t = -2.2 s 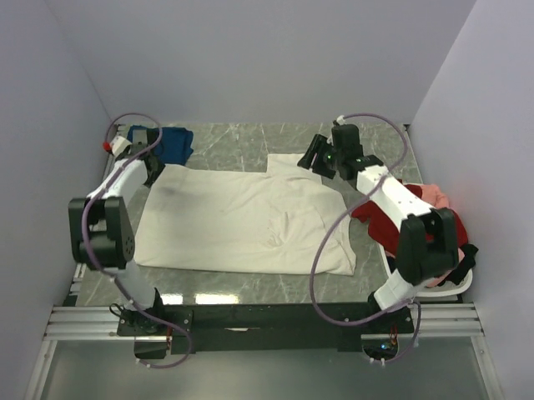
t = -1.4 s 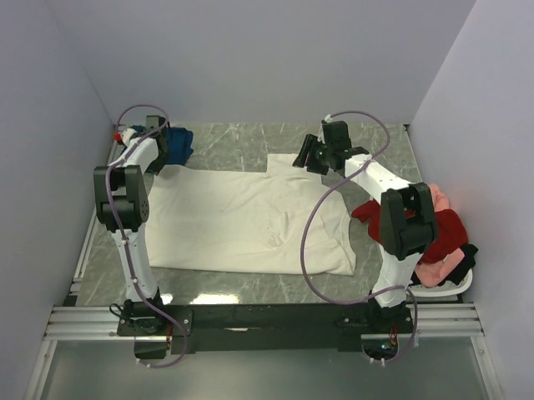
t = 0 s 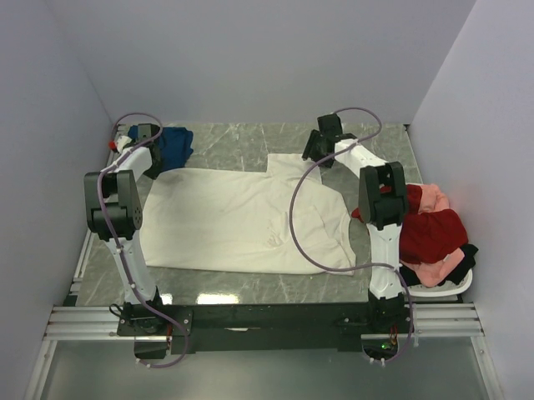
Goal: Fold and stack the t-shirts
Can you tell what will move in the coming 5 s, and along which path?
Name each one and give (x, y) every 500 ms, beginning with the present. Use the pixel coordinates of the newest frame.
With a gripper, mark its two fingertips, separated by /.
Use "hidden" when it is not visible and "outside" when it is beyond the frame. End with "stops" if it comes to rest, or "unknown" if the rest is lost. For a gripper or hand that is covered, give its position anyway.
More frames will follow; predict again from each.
robot's left gripper: (155, 175)/(156, 174) (157, 174)/(157, 173) (155, 173)/(155, 173) (154, 169)/(154, 169) (153, 161)/(153, 160) (151, 179)/(151, 178) (150, 193)/(150, 192) (145, 193)/(145, 192) (137, 197)/(141, 185) (166, 189)/(170, 182) (184, 203)/(186, 201)
robot's right gripper: (305, 159)/(319, 165) (308, 159)/(314, 161) (311, 159)/(311, 159) (317, 133)/(317, 133) (325, 143)/(325, 143) (325, 180)/(325, 180) (324, 206)/(324, 206) (326, 218)/(326, 218) (318, 229)/(324, 231) (317, 222)/(325, 225) (311, 218)/(322, 222)

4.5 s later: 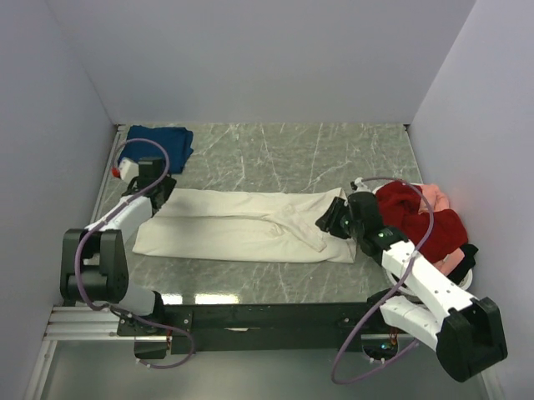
white t-shirt: (245, 226) (245, 226) (245, 226) (245, 226) (245, 226) (245, 226) (245, 224) (245, 218) (243, 211) (242, 210) (247, 215)
robot's left gripper: (166, 189)/(170, 182) (184, 204)/(186, 201) (185, 207)/(187, 205) (187, 204)/(189, 202) (188, 202)/(189, 200) (189, 200)/(191, 197) (199, 212)/(202, 209) (209, 228)/(212, 226) (228, 205)/(232, 204) (224, 223)/(227, 223) (245, 233)/(247, 232)
robot's right gripper: (317, 222)/(325, 225) (311, 218)/(322, 222) (291, 203)/(304, 206) (286, 209)/(289, 209) (273, 223)/(273, 223) (264, 230)/(275, 229) (303, 224)/(313, 228) (303, 196)/(311, 202) (294, 164)/(303, 169) (301, 181)/(310, 186) (309, 194)/(317, 197)

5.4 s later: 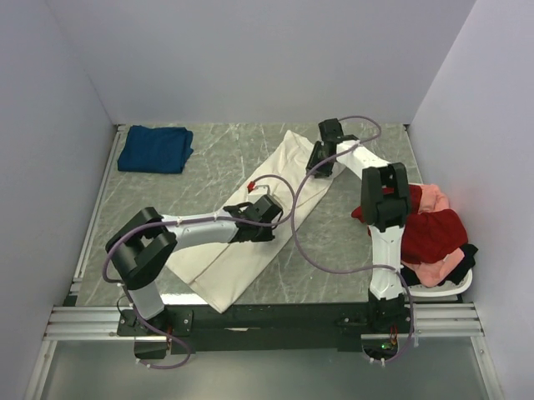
white t-shirt: (256, 220) (256, 218) (257, 217) (245, 211) (225, 202) (225, 202) (227, 202) (236, 203) (242, 208) stops
robot's left gripper: (265, 235)/(269, 235) (260, 179)/(278, 180) (280, 168)/(299, 179) (256, 160)/(275, 164) (217, 152)/(239, 147) (217, 136)/(239, 129) (192, 190)/(208, 180) (207, 238)/(219, 231) (201, 270)/(210, 264) (204, 290)/(210, 285) (203, 293)/(210, 288)
robot's right gripper: (307, 173)/(315, 177) (310, 158)/(322, 164) (333, 165)/(343, 174) (304, 183)/(316, 189) (271, 219)/(284, 221) (257, 269)/(270, 269) (254, 283)/(259, 283) (281, 279)/(281, 279) (291, 285)/(291, 285) (292, 285)/(292, 285) (290, 282)/(295, 282)

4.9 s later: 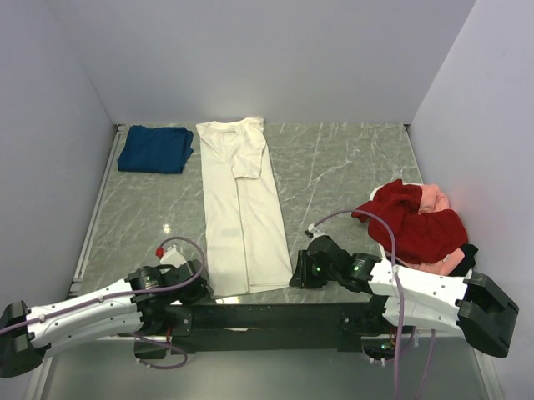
white t-shirt: (242, 208) (242, 208) (242, 208) (242, 208) (243, 212) (241, 194) (240, 185) stops
robot's left gripper: (203, 294)/(210, 289) (204, 292)/(215, 284) (207, 292)/(210, 290) (210, 293)/(210, 293) (217, 282)/(217, 282) (214, 233)/(214, 233) (208, 204)/(208, 204) (206, 191)/(206, 191) (201, 183)/(209, 175) (215, 176)/(215, 176) (223, 183)/(223, 183)
robot's right gripper: (290, 283)/(295, 283) (292, 280)/(300, 280) (288, 281)/(296, 281) (291, 283)/(291, 283) (291, 280)/(291, 280) (279, 225)/(279, 225) (273, 191)/(273, 191) (273, 181)/(273, 181) (272, 177)/(281, 180) (252, 184)/(262, 185) (254, 178)/(263, 179)

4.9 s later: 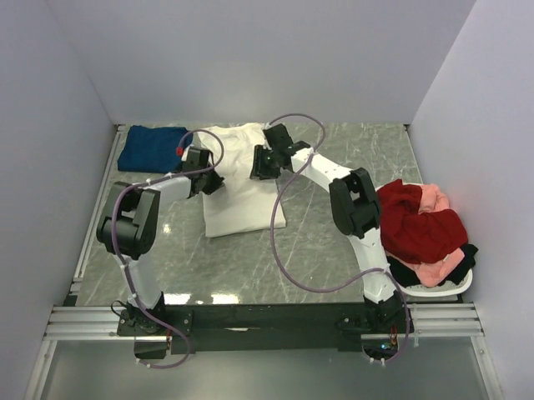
white t-shirt: (240, 181) (243, 180) (245, 180) (246, 182) (249, 187) (249, 188) (249, 189) (249, 189) (249, 189) (250, 191) (257, 202)
robot's left gripper: (223, 184)/(223, 184) (219, 183)/(219, 183) (216, 165)/(216, 165) (223, 219)/(223, 219) (220, 226)/(220, 226) (226, 229)/(226, 229) (221, 246)/(221, 246) (210, 247)/(218, 240) (214, 246)/(220, 241) (217, 244)/(217, 244) (213, 241)/(213, 241)
robot's right gripper: (252, 178)/(260, 179) (267, 177)/(275, 179) (275, 176)/(284, 178) (273, 220)/(281, 222) (280, 230)/(288, 231) (289, 237)/(297, 239) (288, 237)/(298, 238) (287, 238)/(298, 240) (287, 236)/(295, 238) (291, 236)/(291, 236) (297, 247)/(297, 247)

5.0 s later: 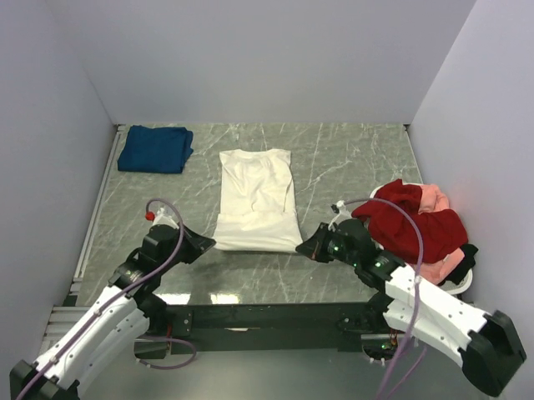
white t-shirt: (257, 202) (258, 198) (258, 187) (257, 178) stops
robot's left gripper: (213, 241)/(213, 241) (217, 215)/(217, 215) (222, 159)/(222, 159) (213, 156)/(223, 145) (221, 142)/(221, 142) (230, 158)/(230, 158) (225, 152)/(226, 152) (230, 166)/(230, 166) (241, 199)/(242, 199) (216, 181)/(225, 174) (216, 192)/(229, 182)
robot's right gripper: (298, 248)/(298, 248) (295, 220)/(295, 220) (292, 164)/(292, 164) (287, 151)/(296, 157) (278, 150)/(287, 154) (274, 179)/(281, 183) (277, 180)/(284, 184) (276, 155)/(281, 158) (278, 156)/(283, 160) (274, 157)/(280, 161) (262, 199)/(267, 201)

